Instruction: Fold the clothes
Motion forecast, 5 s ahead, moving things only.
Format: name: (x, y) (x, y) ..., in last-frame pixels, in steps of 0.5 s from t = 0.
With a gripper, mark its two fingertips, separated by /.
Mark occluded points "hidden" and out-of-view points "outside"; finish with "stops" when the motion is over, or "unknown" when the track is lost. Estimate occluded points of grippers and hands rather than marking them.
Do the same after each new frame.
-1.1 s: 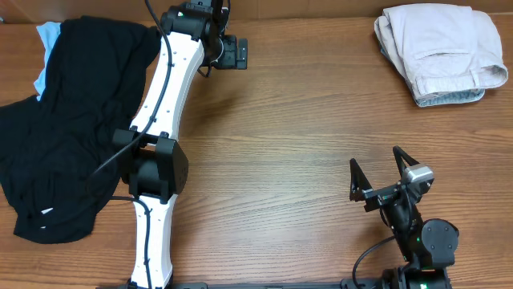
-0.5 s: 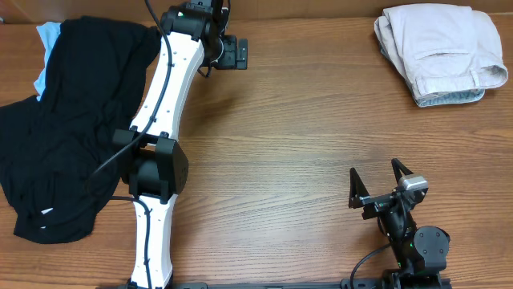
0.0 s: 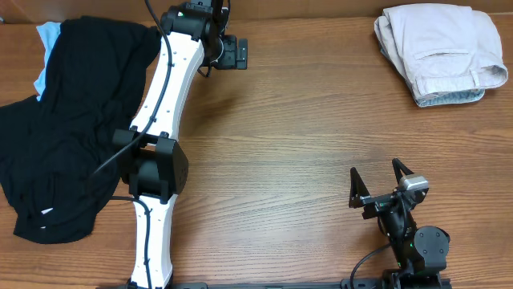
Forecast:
robot's left gripper: (207, 64)/(243, 62) (207, 63)/(243, 61) (200, 45)/(240, 44) (162, 33)/(214, 34) (155, 89)/(202, 90) (134, 166)/(174, 157) (125, 172)/(164, 162) (123, 172)/(165, 165) stops

